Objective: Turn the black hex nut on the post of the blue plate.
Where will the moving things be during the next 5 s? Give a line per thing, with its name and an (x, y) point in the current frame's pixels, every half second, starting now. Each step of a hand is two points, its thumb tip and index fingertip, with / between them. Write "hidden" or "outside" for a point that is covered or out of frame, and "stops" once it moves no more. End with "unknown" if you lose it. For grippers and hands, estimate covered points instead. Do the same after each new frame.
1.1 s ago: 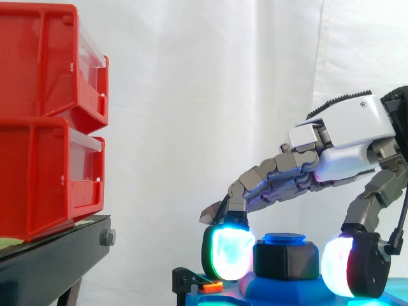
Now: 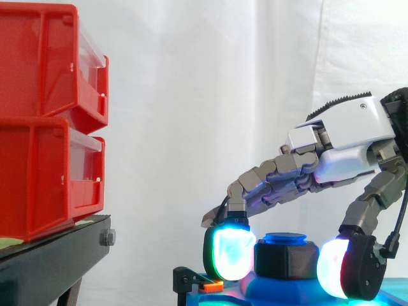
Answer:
five-fingered robot hand: (334, 287)/(233, 272) (334, 288)/(233, 272) (332, 277)/(232, 270) (290, 153)/(211, 193) (316, 58)/(243, 127) (395, 24)/(311, 75) (407, 68)/(367, 109) (407, 69)/(372, 111) (407, 67)/(369, 107) stops

